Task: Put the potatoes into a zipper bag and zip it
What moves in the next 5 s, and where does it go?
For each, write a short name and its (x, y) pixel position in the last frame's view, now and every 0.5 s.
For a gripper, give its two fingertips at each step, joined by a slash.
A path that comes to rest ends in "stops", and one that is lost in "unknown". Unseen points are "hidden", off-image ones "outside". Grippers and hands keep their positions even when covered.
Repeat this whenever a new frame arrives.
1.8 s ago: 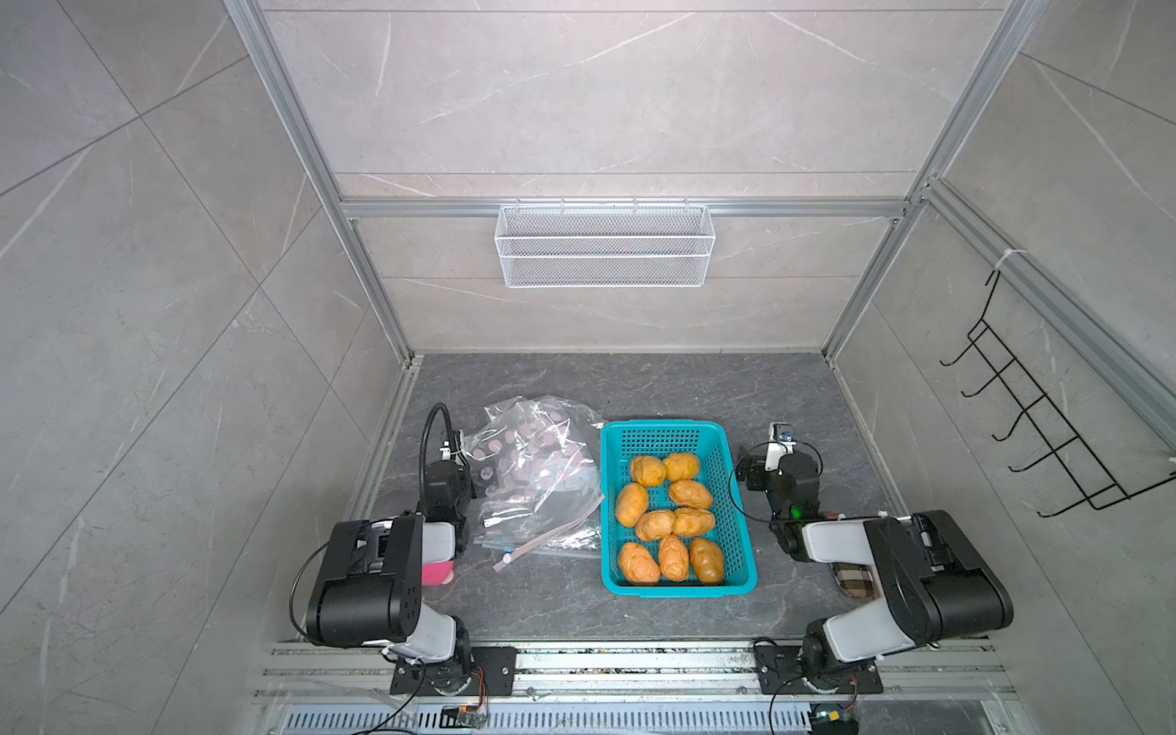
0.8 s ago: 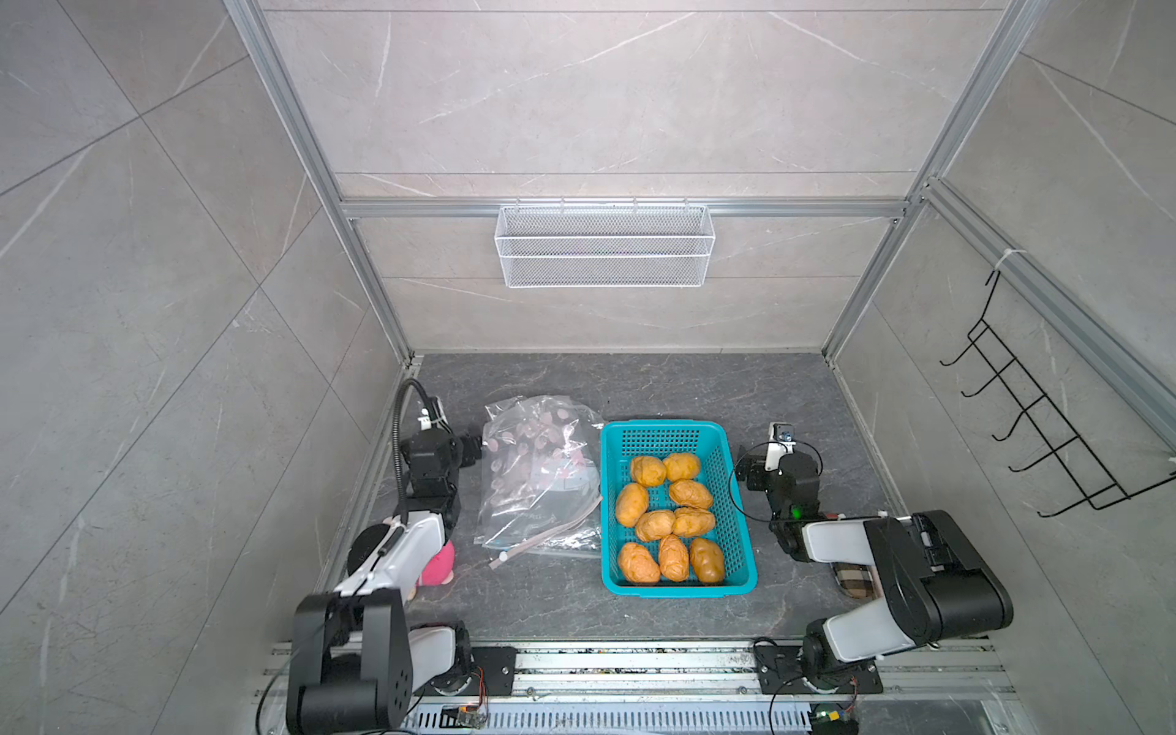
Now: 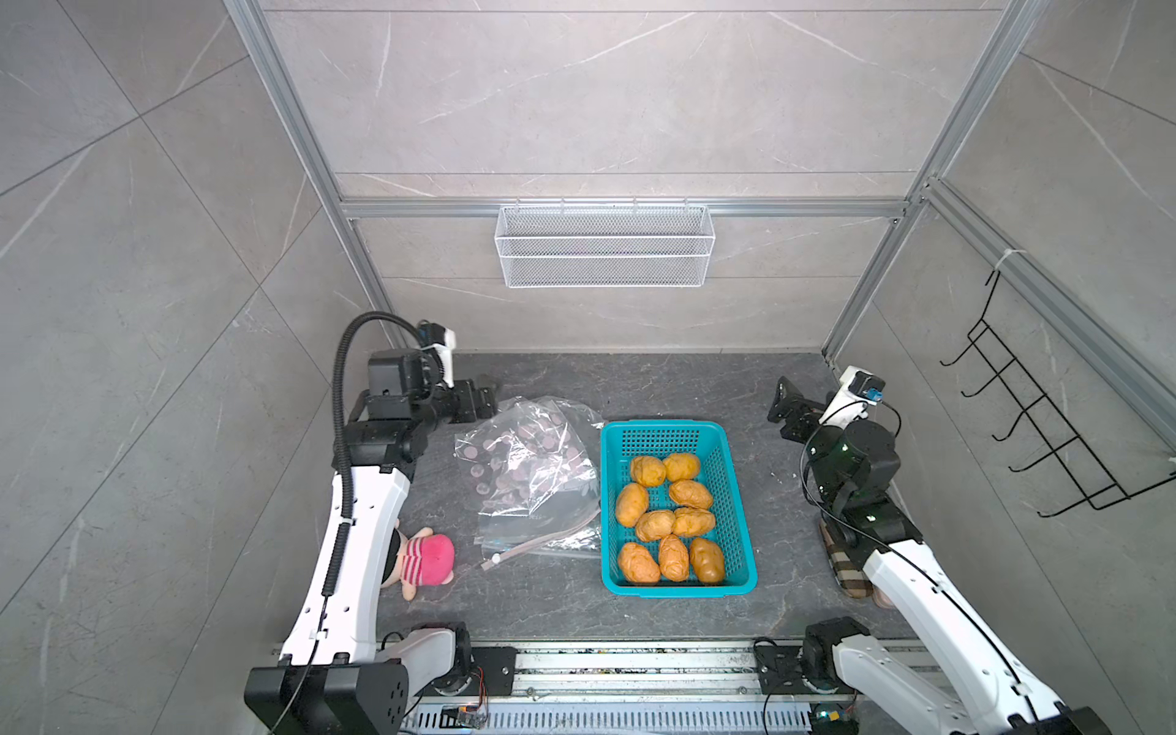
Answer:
clear zipper bag with pink zip: (529, 478) (529, 478) (529, 478) (529, 478) (529, 478) (529, 478) (527, 475) (510, 453) (494, 428) (522, 445) (530, 458)
robot's left gripper: (457, 387)/(502, 384) (543, 498)/(570, 525) (537, 516)/(552, 539) (541, 535)/(554, 560) (542, 536)/(554, 560) (544, 539)/(552, 554) (542, 542)/(546, 550) (537, 522)/(537, 522) (480, 397)/(481, 397) (556, 455)/(557, 455) (565, 460)/(565, 460)
robot's right gripper: (779, 380)/(825, 394) (743, 424)/(779, 434) (734, 428)/(770, 439) (730, 429)/(765, 440) (725, 431)/(760, 442) (724, 432)/(759, 443) (724, 432)/(758, 444) (724, 432)/(758, 444) (718, 430)/(748, 440) (621, 454)/(642, 453) (571, 455)/(593, 455)

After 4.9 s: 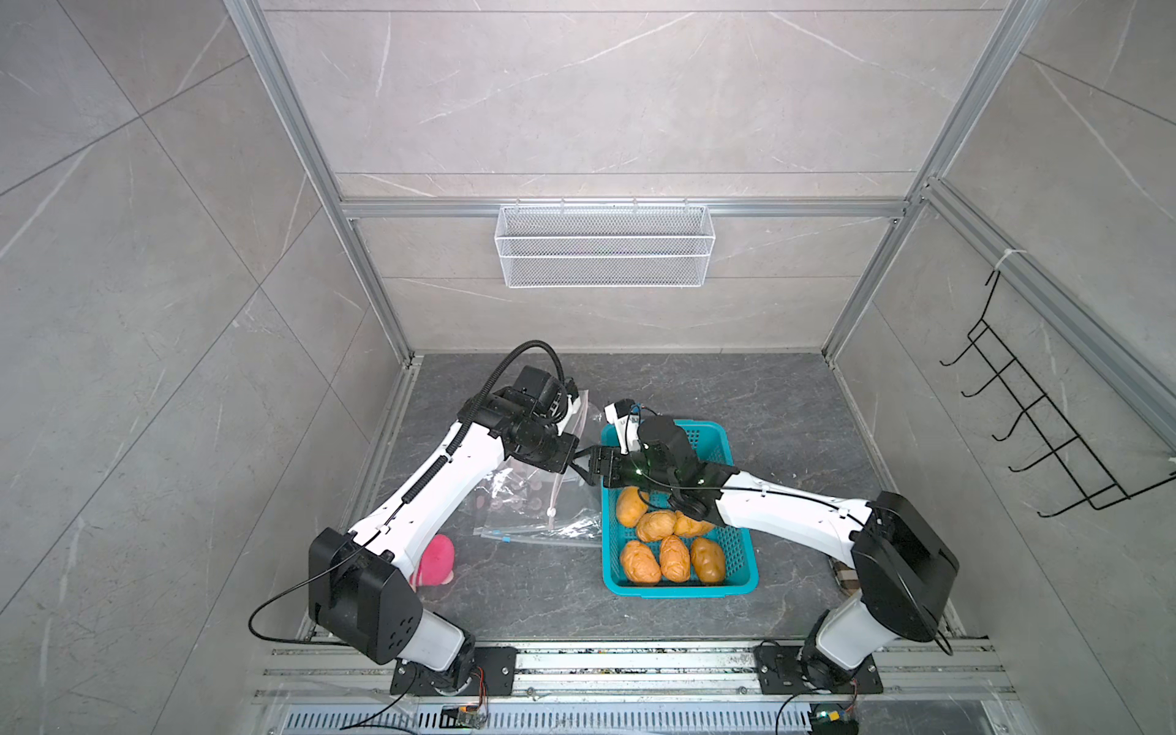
clear zipper bag with pink zip: (529, 458) (532, 458) (536, 458) (538, 453) (537, 447) (542, 447) (537, 445) (529, 447) (528, 457) (542, 471) (546, 476)
robot's left gripper: (565, 460)/(566, 460) (566, 460)/(567, 460) (562, 457)/(563, 457) (544, 445)/(545, 445) (543, 444)/(543, 444) (545, 444)/(546, 444) (548, 444)/(549, 444) (552, 447)/(553, 447) (553, 465)/(554, 466) (579, 489)/(579, 489) (578, 495)/(579, 496)
robot's right gripper: (569, 459)/(592, 459) (572, 442)/(593, 443) (572, 453)/(584, 452) (581, 456)/(590, 455) (579, 462)/(590, 460) (581, 472)/(596, 468) (575, 471)/(598, 460) (573, 466)/(598, 452) (593, 460)/(620, 441) (631, 480)/(660, 466) (647, 525)/(680, 511)

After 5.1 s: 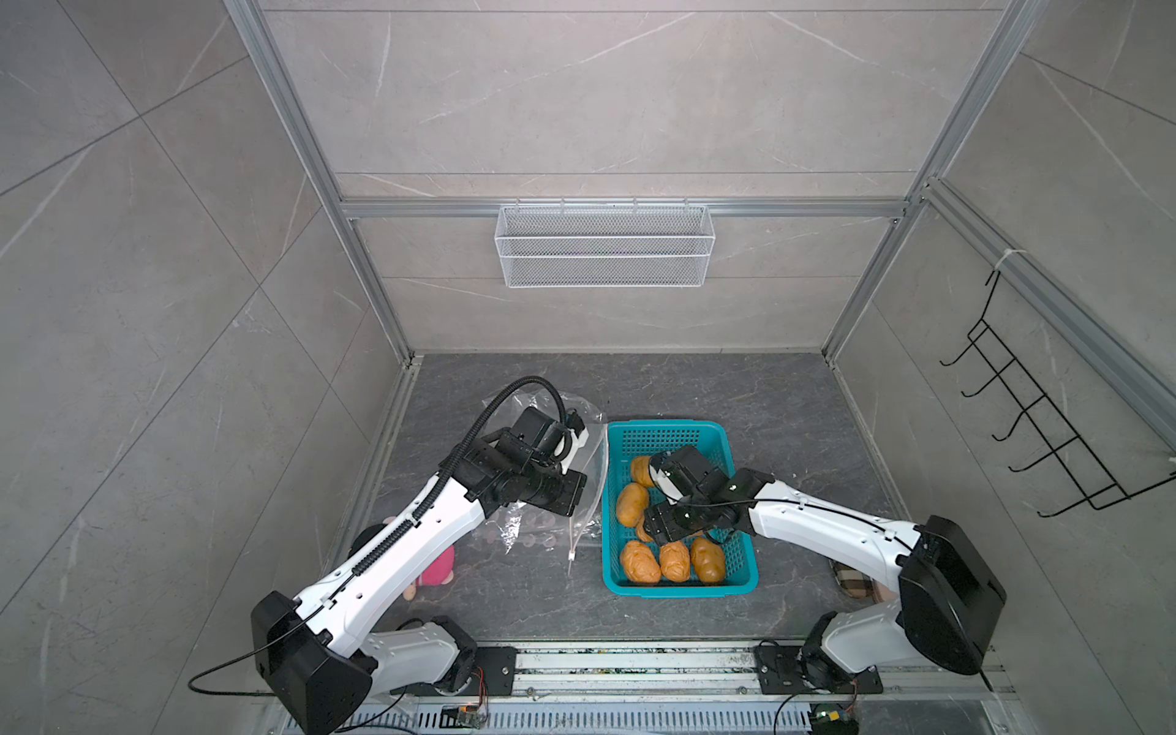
clear zipper bag with pink zip: (546, 476) (546, 476) (546, 476) (545, 474) (543, 475) (542, 478) (544, 478) (544, 478) (546, 480) (534, 468) (500, 478)
potato: (654, 526) (654, 526) (649, 501) (629, 469) (612, 467) (608, 477) (600, 489) (590, 492) (569, 499) (521, 514) (522, 508)
robot's left gripper: (578, 496)/(578, 496) (578, 494)/(579, 494) (578, 493)/(579, 494) (583, 490)/(584, 490) (584, 488)/(585, 489) (585, 487)/(586, 487) (588, 478)/(589, 479) (588, 478)/(589, 479) (588, 478)/(589, 478) (564, 459)/(565, 459) (503, 469)/(504, 470)
robot's right gripper: (646, 529)/(677, 516) (644, 530)/(670, 520) (643, 509)/(666, 498) (618, 475)/(634, 459) (603, 470)/(620, 456) (600, 479)/(618, 464) (591, 490)/(610, 470) (593, 491)/(616, 466) (621, 477)/(646, 453) (646, 486)/(673, 467) (647, 486)/(675, 466)

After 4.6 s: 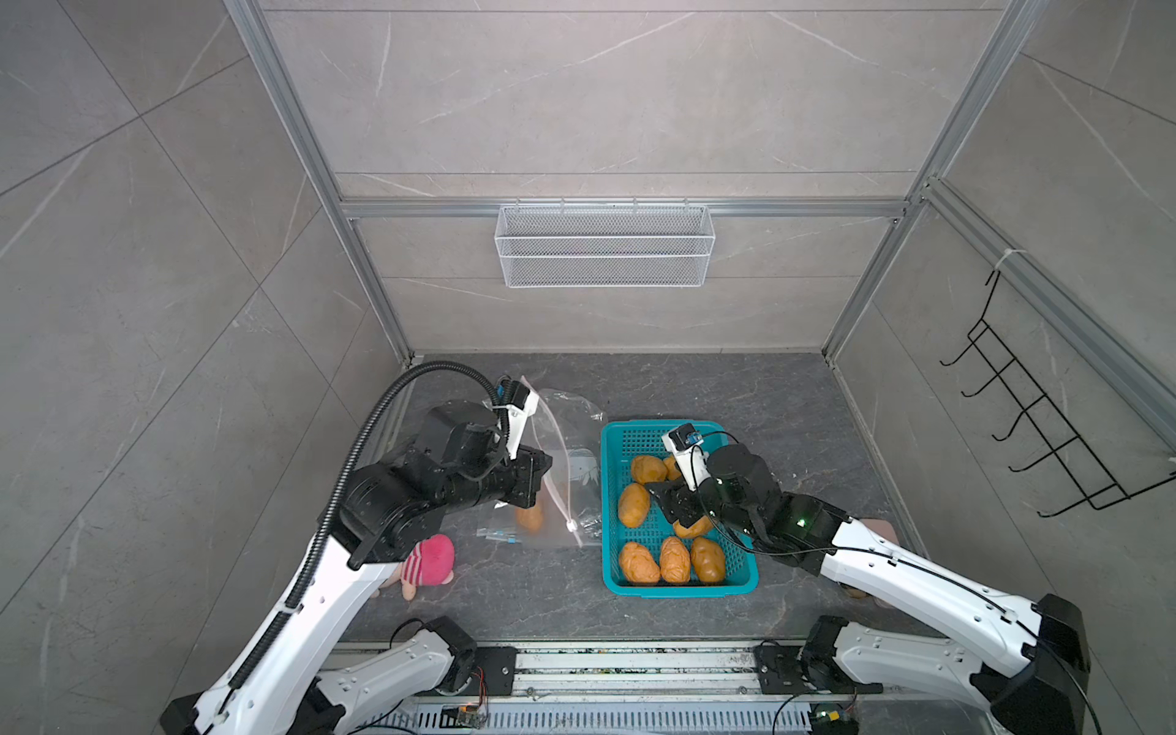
clear zipper bag with pink zip: (520, 469) (493, 481) (504, 497) (519, 508) stops
potato: (529, 511) (520, 507) hidden hidden hidden hidden hidden hidden hidden (467, 537) (466, 537)
potato: (632, 507) (632, 507) (632, 507) (632, 507) (632, 507) (632, 506) (634, 499) (623, 483) (598, 476) (590, 483) (591, 492)
robot's left gripper: (550, 462)/(551, 462) (471, 465)/(472, 465) (497, 479)/(498, 479) (562, 511)/(563, 511) (568, 510)/(569, 510) stops
robot's right gripper: (646, 486)/(675, 466) (647, 486)/(675, 466) (646, 488)/(674, 469) (644, 506)/(673, 492) (625, 515)/(657, 509) (620, 505)/(651, 505) (619, 502)/(645, 502) (620, 476)/(638, 470) (583, 482)/(595, 473) (582, 487)/(595, 479) (583, 497)/(600, 489)

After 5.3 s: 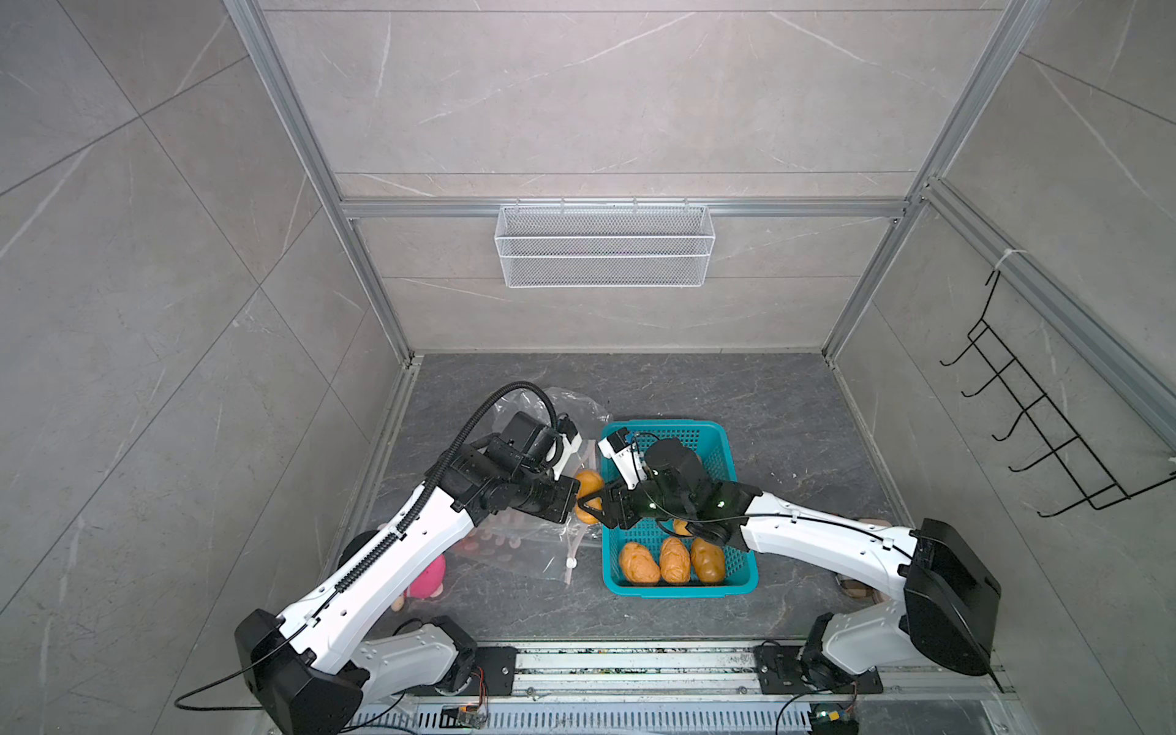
potato: (588, 496) (550, 507) (512, 518) (483, 528) stops
robot's right gripper: (580, 503)/(597, 492) (579, 510)/(599, 497) (576, 507)/(599, 493) (578, 502)/(602, 487) (615, 481)/(643, 464) (661, 477)/(695, 465) (673, 495)/(708, 484) (641, 475)/(676, 469) (634, 469)/(668, 480) (629, 467)/(661, 482) (628, 470)/(652, 482)

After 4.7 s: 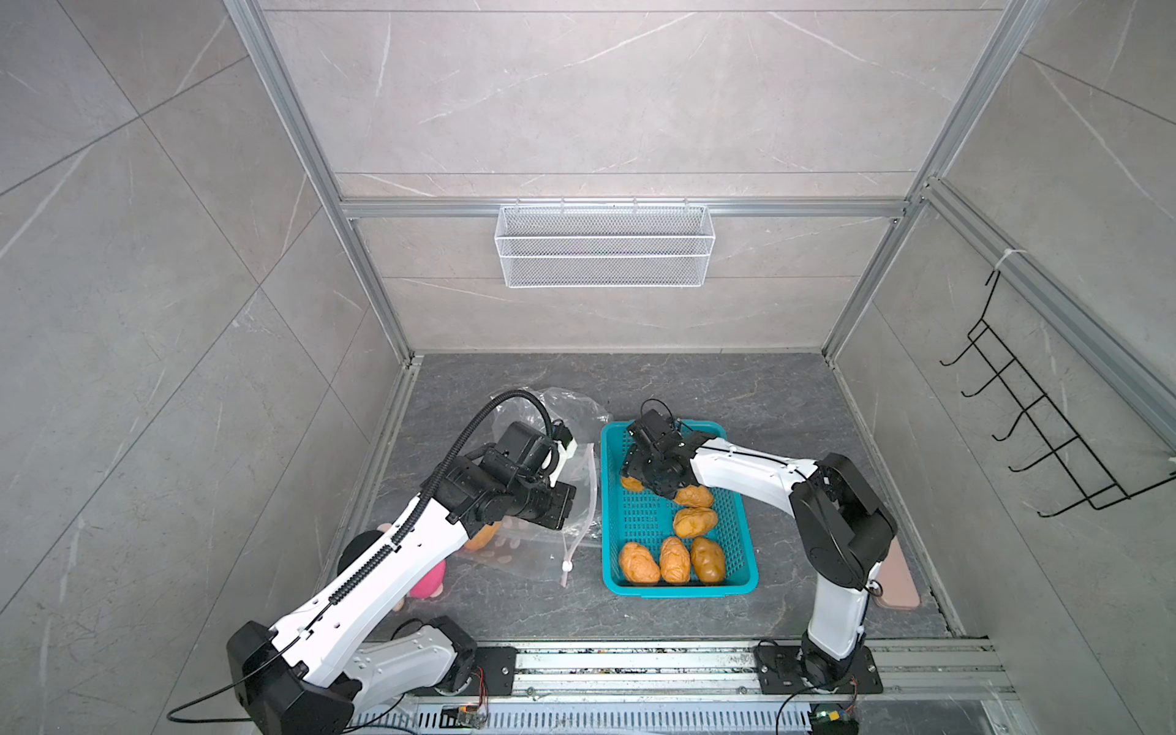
clear zipper bag with pink zip: (527, 507) (527, 507) (527, 507) (526, 507) (526, 507) (526, 507) (526, 507) (536, 495) (542, 483) (573, 489) (578, 502)
potato: (480, 533) (480, 533) (480, 533) (482, 533) (484, 533) (485, 533) (480, 534) (525, 532) (543, 531) (563, 534) (566, 545)
yellowish potato: (639, 478) (642, 475) (630, 463) (607, 477) (591, 490) (582, 500) (522, 526) (546, 520) (560, 514) (576, 521) (580, 530)
robot's left gripper: (569, 507)/(570, 507) (569, 507)/(569, 507) (569, 508)/(569, 508) (567, 507)/(568, 507) (569, 504)/(569, 504) (569, 504)/(569, 504) (568, 504)/(569, 504) (539, 466)/(540, 466) (516, 460)/(516, 461) (571, 464)/(572, 465) (561, 474)/(561, 475)
robot's right gripper: (626, 468)/(656, 483) (633, 470)/(657, 480) (623, 464)/(643, 467) (588, 486)/(603, 480) (580, 496)/(597, 490) (575, 498)/(598, 490) (582, 499)/(607, 489) (601, 472)/(623, 451) (627, 480)/(645, 451) (630, 505)/(643, 464) (645, 480)/(654, 433)

